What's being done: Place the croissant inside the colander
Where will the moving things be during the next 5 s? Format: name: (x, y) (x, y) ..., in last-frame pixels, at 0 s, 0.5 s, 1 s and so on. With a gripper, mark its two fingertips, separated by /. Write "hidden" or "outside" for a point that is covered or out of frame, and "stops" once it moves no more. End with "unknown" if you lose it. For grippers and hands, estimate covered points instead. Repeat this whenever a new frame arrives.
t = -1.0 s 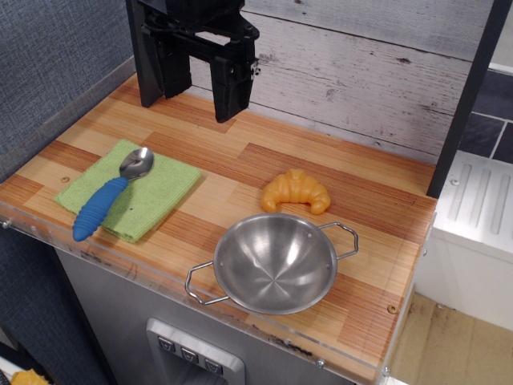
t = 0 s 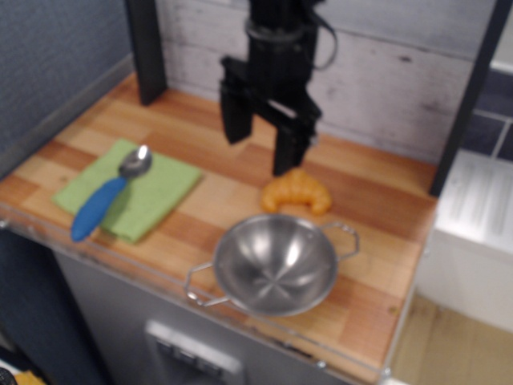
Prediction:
orange toy croissant: (296, 191) (296, 191) (296, 191) (303, 185) (310, 179) (319, 190) (327, 200) (304, 223) (260, 254) (270, 265) (271, 265)
black robot gripper: (239, 140)/(285, 172) (256, 156)/(293, 188) (265, 171)/(297, 202) (282, 170)/(310, 197) (299, 168)/(322, 192) (301, 174)/(334, 203) (302, 180)/(346, 214) (279, 204)/(323, 237) (239, 239)/(277, 267) (245, 206)/(302, 240) (217, 98)/(279, 126)

